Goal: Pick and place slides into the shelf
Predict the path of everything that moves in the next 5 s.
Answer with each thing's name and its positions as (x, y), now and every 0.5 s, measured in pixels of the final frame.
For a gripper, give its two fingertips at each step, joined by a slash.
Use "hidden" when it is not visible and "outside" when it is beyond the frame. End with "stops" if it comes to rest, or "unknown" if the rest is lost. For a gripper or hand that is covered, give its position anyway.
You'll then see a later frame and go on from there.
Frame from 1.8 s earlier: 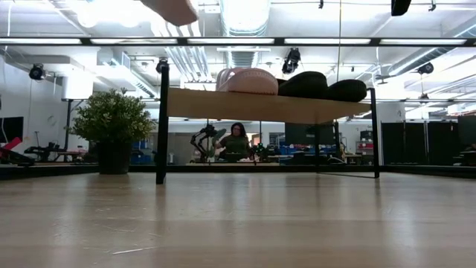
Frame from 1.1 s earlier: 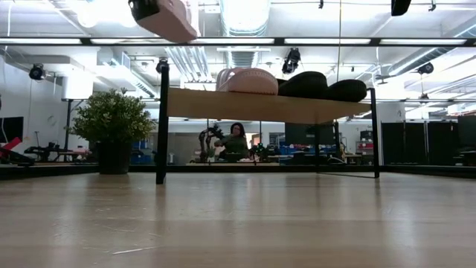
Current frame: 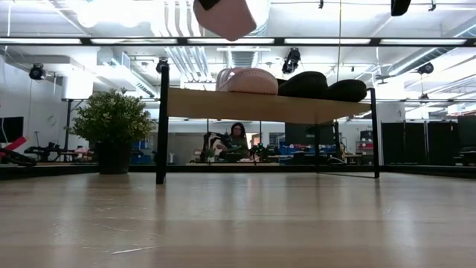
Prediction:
pink slide sandal: (225, 13) (226, 10) (231, 7) (242, 5) (248, 4) (247, 5) (248, 6) (246, 6) (245, 5) (245, 4) (252, 2)
robot's right gripper: outside outside outside outside/(293, 3) outside/(277, 12) outside/(274, 18) outside/(271, 17) (264, 1)/(267, 12) (265, 4)/(266, 8) outside/(267, 4) outside/(270, 3)

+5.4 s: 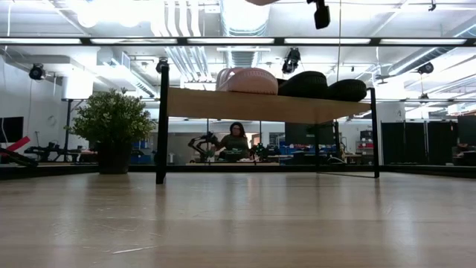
pink slide sandal: (260, 1) (261, 0) (261, 1) (261, 1) (260, 2) (259, 2) (257, 3) (247, 9) (237, 13) (226, 10) (224, 10)
robot's left gripper: outside outside outside outside outside outside outside (123, 36)/(127, 38) (135, 2)/(140, 7) outside outside
robot's right gripper: outside outside outside outside outside outside outside/(274, 2) (267, 13)/(268, 16) (253, 21)/(253, 24) (235, 14)/(236, 17) (239, 10)/(240, 13)

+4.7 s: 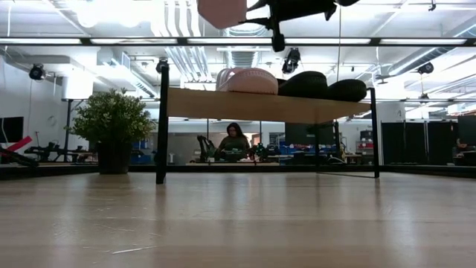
pink slide sandal: (222, 9) (225, 11) (227, 12) (229, 12) (230, 11) (232, 11) (232, 11) (233, 16) (246, 19) (259, 23) (254, 33)
robot's left gripper: outside outside outside outside outside/(228, 2) outside outside outside outside (253, 4)/(254, 6) (250, 24)/(251, 26)
robot's right gripper: (237, 13)/(238, 16) (238, 12)/(238, 15) (241, 21)/(242, 25) (240, 20)/(241, 23) (239, 17)/(240, 20) (239, 14)/(239, 18) (240, 10)/(241, 20) (244, 8)/(245, 19) outside outside outside

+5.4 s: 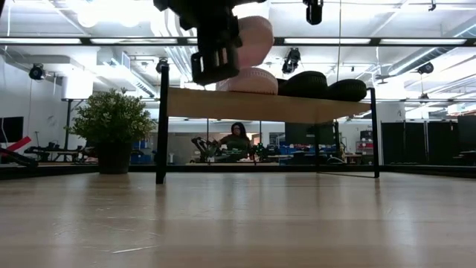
pink slide sandal: (241, 42) (231, 51) (231, 34) (230, 19) (226, 12) (228, 11) (228, 11) (228, 11) (226, 12) (228, 15) (232, 17)
robot's left gripper: (237, 37)/(237, 39) (225, 53)/(225, 55) (223, 31)/(224, 33) outside outside outside outside outside outside outside outside

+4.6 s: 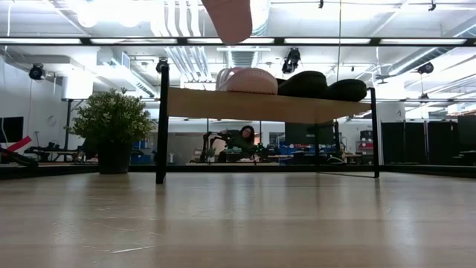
pink slide sandal: (229, 16) (234, 17) (226, 15) (206, 17) (204, 36) (198, 52) (197, 56) stops
robot's right gripper: outside outside outside outside (230, 4)/(229, 2) (218, 31)/(217, 29) (215, 46)/(214, 44) (216, 50)/(214, 47) (219, 49)/(215, 48) (224, 41)/(218, 43) (228, 38)/(221, 44)

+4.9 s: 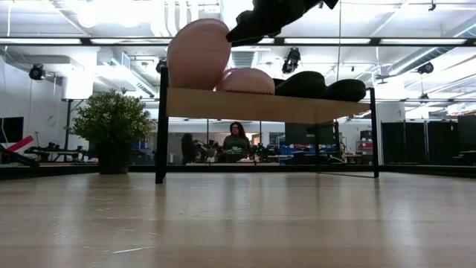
robot's right gripper: (228, 39)/(221, 45) (224, 13)/(219, 26) (219, 2)/(219, 23) (216, 18)/(218, 22) (207, 28)/(207, 29) (210, 41)/(210, 41) (200, 32)/(200, 32) (220, 21)/(220, 21) (248, 53)/(247, 51) (256, 74)/(253, 68) (250, 82)/(249, 73)

